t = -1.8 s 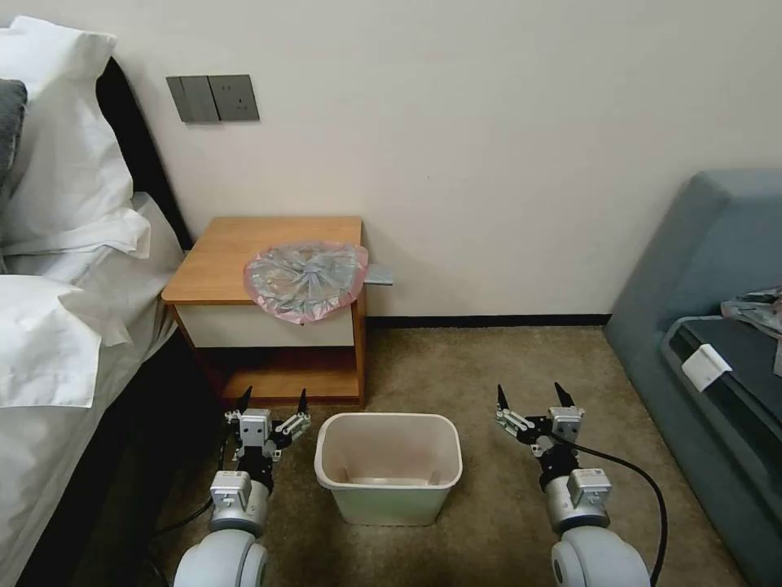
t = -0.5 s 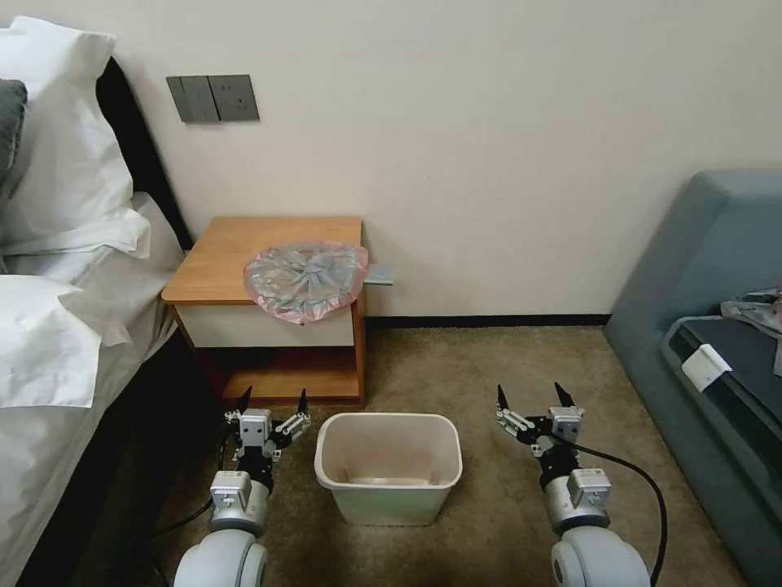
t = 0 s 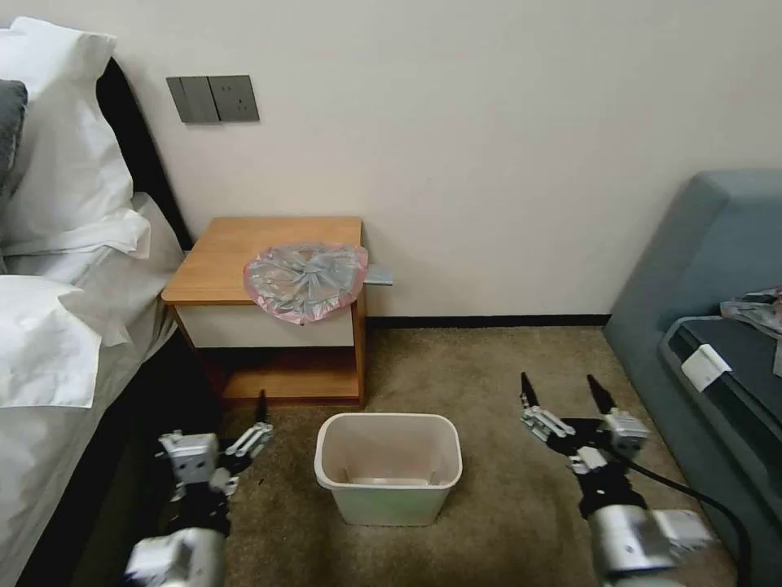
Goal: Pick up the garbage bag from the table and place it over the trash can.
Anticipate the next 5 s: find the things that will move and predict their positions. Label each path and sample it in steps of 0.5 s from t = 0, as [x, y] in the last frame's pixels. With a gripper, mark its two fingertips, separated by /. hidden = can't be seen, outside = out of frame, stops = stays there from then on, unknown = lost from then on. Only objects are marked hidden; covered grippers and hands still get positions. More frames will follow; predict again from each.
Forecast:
gray garbage bag with pink rim: [309, 280] [309, 280] [309, 280] [309, 280] [309, 280] [309, 280] [309, 280] [313, 280] [313, 300] [316, 394] [342, 459]
robot's left gripper: [195, 395]/[265, 388] [175, 394]/[250, 386] [179, 386]/[254, 378] [174, 385]/[249, 377] [169, 381]/[245, 373] [173, 380]/[249, 373] [176, 379]/[251, 373] [178, 380]/[253, 373] [181, 381]/[256, 375] [192, 378]/[266, 374] [198, 374]/[271, 371]
robot's right gripper: [587, 378]/[522, 376] [590, 375]/[525, 372] [556, 357]/[504, 349] [479, 310]/[457, 288] [400, 295]/[394, 262] [383, 291]/[378, 258] [375, 279]/[372, 263] [376, 274]/[376, 273] [383, 284]/[383, 284] [378, 356]/[378, 356] [401, 418]/[401, 417]

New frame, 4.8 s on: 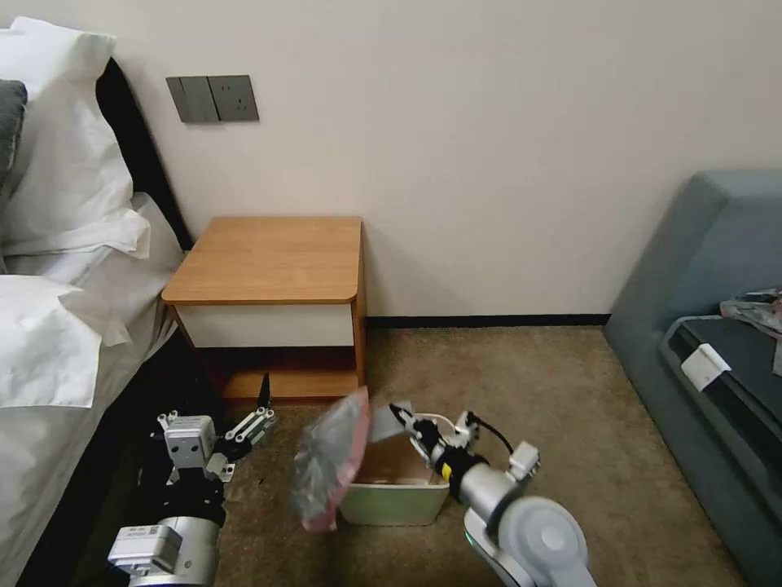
gray garbage bag with pink rim: [337, 456] [348, 462] [353, 470] [343, 477] [345, 475] [346, 473] [349, 472] [352, 472] [356, 470] [361, 464] [363, 458]
robot's left gripper: [196, 374]/[269, 372] [200, 376]/[272, 374] [204, 381]/[275, 378] [199, 379]/[271, 376] [201, 380]/[272, 376] [264, 408]/[327, 411] [278, 441]/[324, 440] [288, 442]/[327, 440] [301, 435]/[336, 433] [310, 435]/[337, 434] [322, 441]/[335, 440]
robot's right gripper: [392, 412]/[392, 412] [409, 421]/[407, 418] [430, 433]/[417, 412] [431, 440]/[402, 411] [452, 419]/[418, 392] [488, 405]/[456, 376] [501, 416]/[468, 387] [500, 422]/[466, 395] [497, 425]/[463, 398] [500, 429]/[466, 401] [499, 431]/[465, 404]

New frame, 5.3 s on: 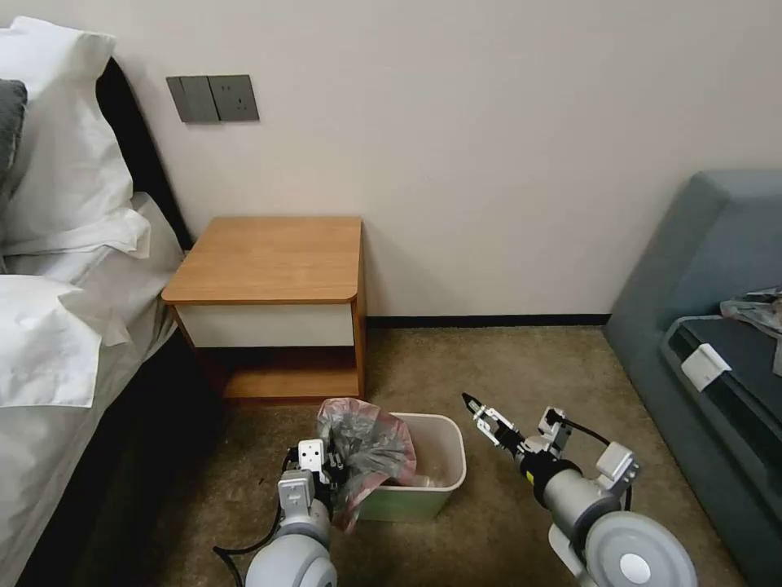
gray garbage bag with pink rim: [363, 457] [345, 431] [340, 421] [340, 416] [344, 416] [348, 416] [357, 406] [363, 395] [358, 390] [348, 379] [348, 371]
pale green trash can: [392, 466] [373, 426] [370, 413] [370, 408] [370, 406] [369, 403] [371, 404] [370, 401] [360, 391] [349, 378] [348, 372]
robot's left gripper: [326, 437]/[331, 437] [308, 408]/[311, 408] [303, 395]/[307, 395] [304, 393]/[308, 392] [306, 390]/[310, 389] [303, 398]/[306, 397] [303, 400]/[307, 399] [300, 394]/[304, 393] [291, 386]/[294, 385] [282, 382]/[285, 381] [282, 372]/[285, 370]
robot's right gripper: [496, 420]/[462, 395] [420, 410]/[377, 409] [407, 395]/[362, 399] [392, 389]/[359, 391] [379, 386]/[368, 387] [380, 372]/[380, 372] [403, 334]/[403, 334] [411, 321]/[410, 321] [423, 326]/[420, 326] [449, 328]/[427, 321] [430, 383]/[395, 361]

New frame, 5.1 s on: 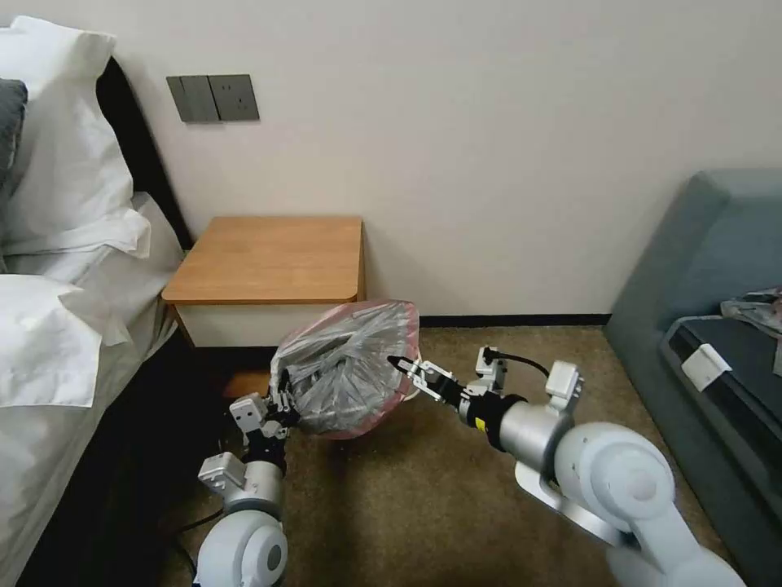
robot's right gripper: [426, 384]/[392, 359] [421, 385]/[387, 355] [415, 382]/[380, 354] [393, 376]/[371, 362] [383, 369]/[380, 367] [391, 381]/[390, 381] [412, 381]/[412, 381] [433, 390]/[420, 386] [458, 340]/[426, 338] [430, 326]/[401, 315] [421, 323]/[403, 314]

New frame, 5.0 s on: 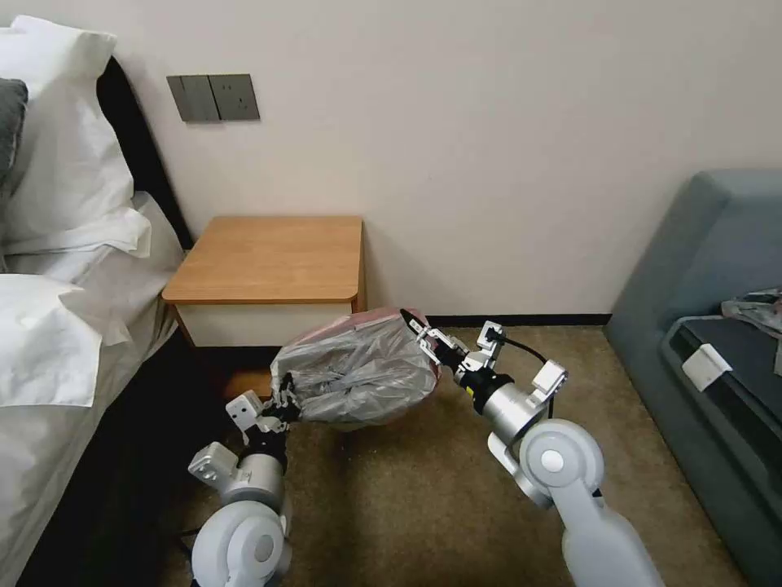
robot's left gripper: [286, 373]/[289, 371] [287, 373]/[289, 371] [290, 374]/[293, 372] [292, 371]/[294, 369] [294, 368]/[297, 366] [291, 362]/[293, 361] [290, 362]/[292, 360] [291, 361]/[293, 360] [296, 360]/[299, 359] stops
robot's right gripper: [421, 323]/[403, 314] [415, 317]/[412, 315] [420, 305]/[420, 305] [425, 310]/[425, 310] [423, 317]/[423, 317] [426, 324]/[426, 324] [430, 326]/[429, 326] [465, 335]/[446, 331] [411, 307]/[371, 332] [352, 350]/[339, 376] [342, 375]/[342, 375]

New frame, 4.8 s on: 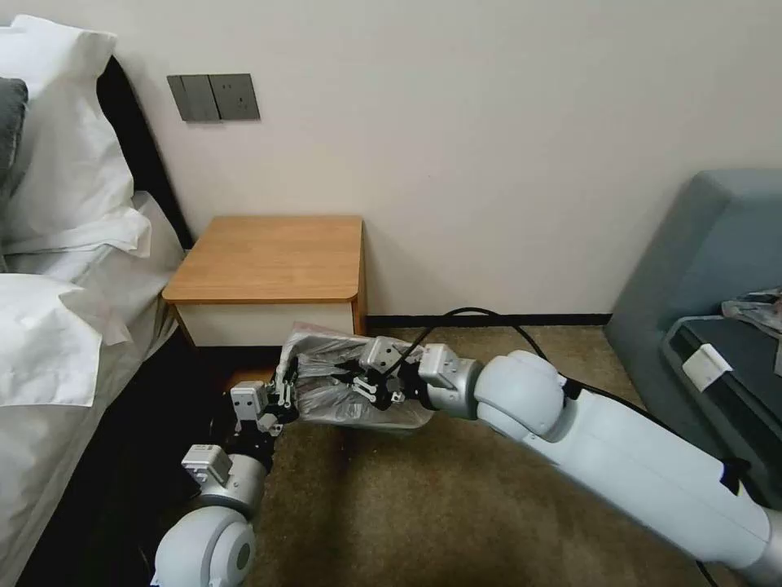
gray garbage bag with pink rim: [357, 379] [364, 375] [373, 377] [380, 378] [384, 381] [384, 384] [380, 381] [377, 388] [383, 406] [394, 430] [394, 446]
pale green trash can: [357, 383] [364, 379] [370, 384] [376, 387] [380, 391] [380, 393] [376, 389] [374, 398] [381, 421] [391, 448] [390, 463]
robot's left gripper: [292, 355]/[295, 355] [297, 351]/[301, 351] [304, 348]/[308, 348] [310, 348]/[313, 348] [315, 348]/[319, 349] [316, 351]/[320, 351] [310, 360]/[313, 360] [303, 371]/[306, 370] [319, 404]/[322, 404] [331, 426]/[334, 425] [324, 445]/[331, 443]
robot's right gripper: [338, 369]/[335, 376] [342, 373]/[342, 373] [346, 378]/[346, 378] [359, 376]/[359, 376] [362, 377]/[362, 378] [363, 383]/[363, 383] [357, 389]/[357, 389] [363, 370]/[357, 379] [432, 316]/[399, 340] [511, 333]/[460, 352] [538, 337]/[483, 351]

